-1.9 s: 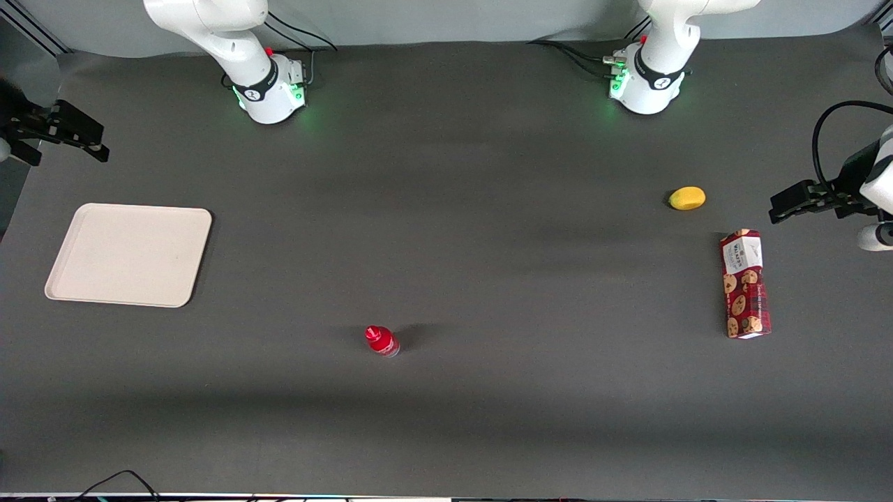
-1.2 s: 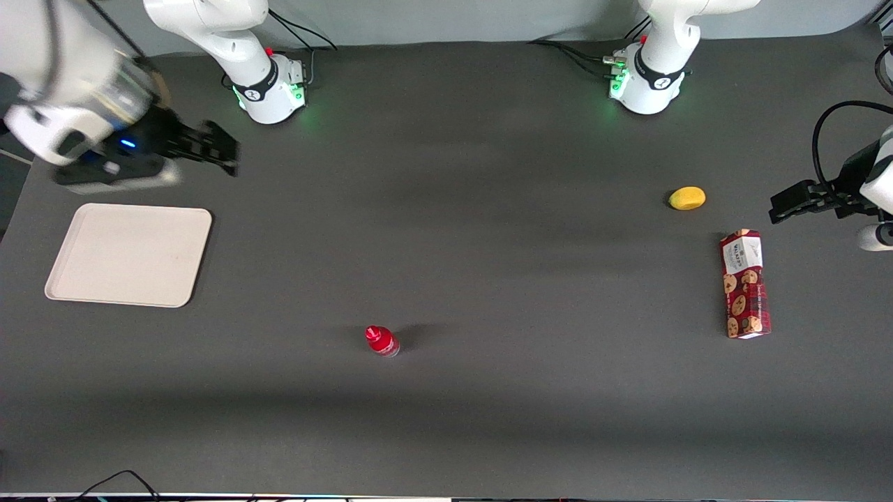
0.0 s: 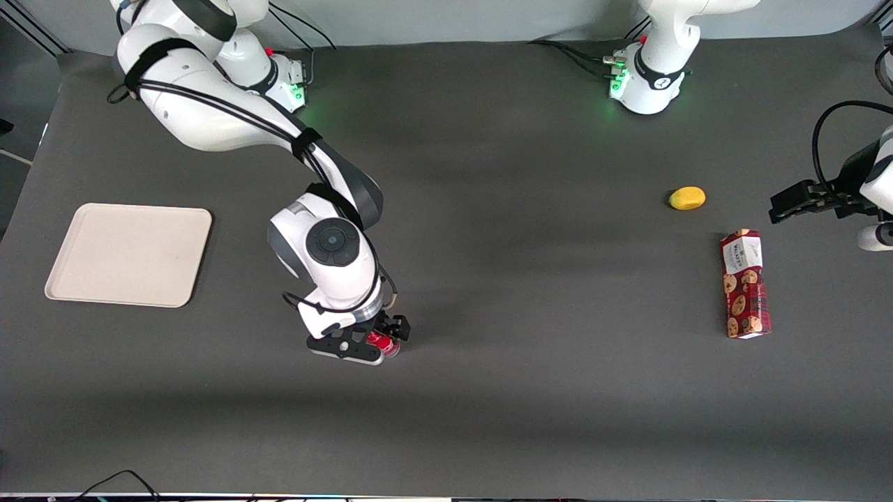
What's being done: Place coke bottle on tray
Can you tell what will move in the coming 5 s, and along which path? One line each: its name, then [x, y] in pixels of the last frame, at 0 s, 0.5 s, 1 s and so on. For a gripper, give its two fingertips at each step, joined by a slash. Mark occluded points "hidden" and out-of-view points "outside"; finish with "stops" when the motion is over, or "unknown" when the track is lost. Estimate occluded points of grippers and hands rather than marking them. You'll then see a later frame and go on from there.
left gripper: [380, 347]/[400, 330] [377, 347]/[398, 335] [379, 346]/[400, 335] [376, 338]/[390, 330] [352, 313]/[368, 300] [294, 253]/[304, 237] [228, 199]/[234, 182] [154, 148]/[157, 135] [195, 141]/[197, 120] [312, 261]/[318, 244] [372, 325]/[388, 310]

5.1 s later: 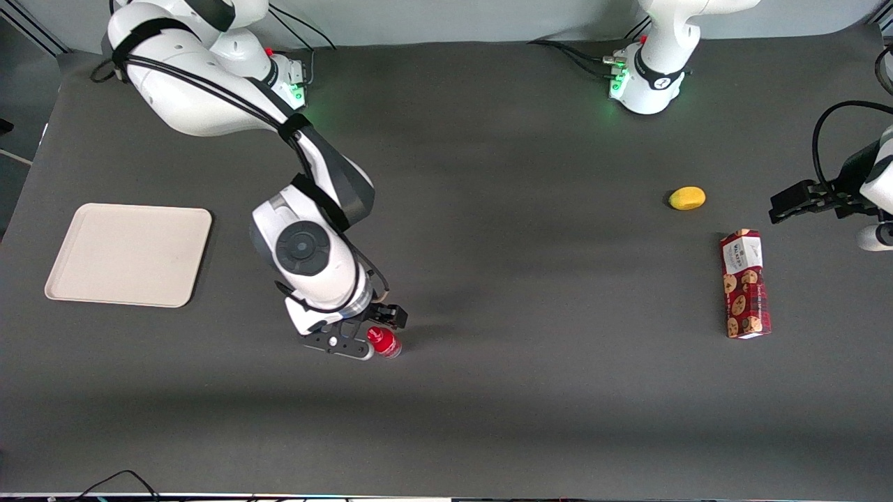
red coke bottle: [384, 342] [384, 342] [383, 342] [375, 332] [322, 284] [194, 203] [65, 167] [13, 196] [31, 210] [60, 225] [73, 231]
left gripper: [382, 336]/[402, 321] [375, 344]/[395, 329] [375, 344]/[392, 332] [370, 332]/[383, 324] [318, 281]/[330, 272] [177, 193]/[186, 184] [67, 144]/[74, 135] outside [11, 205]/[20, 195] [31, 217]/[39, 207] [42, 227]/[55, 213]

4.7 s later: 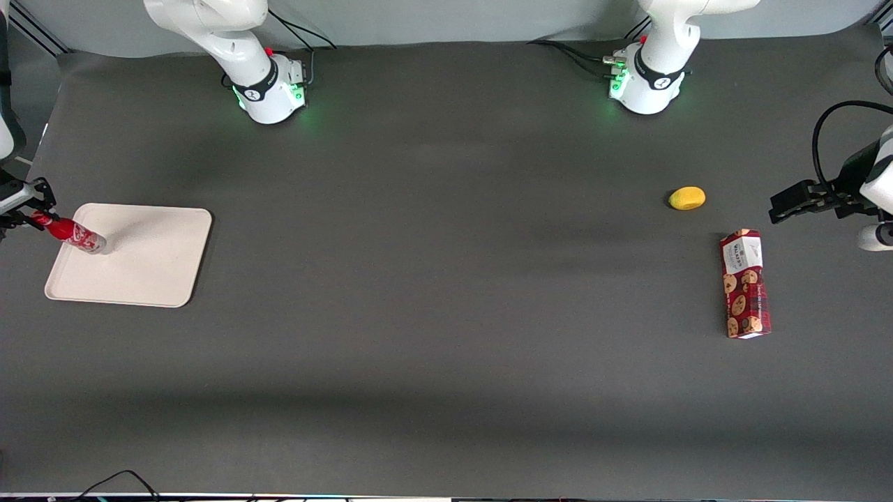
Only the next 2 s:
left gripper: [43, 224]/[52, 215] [41, 229]/[58, 211] [52, 217]/[71, 195] [85, 183]/[96, 161] [117, 149]/[120, 126]

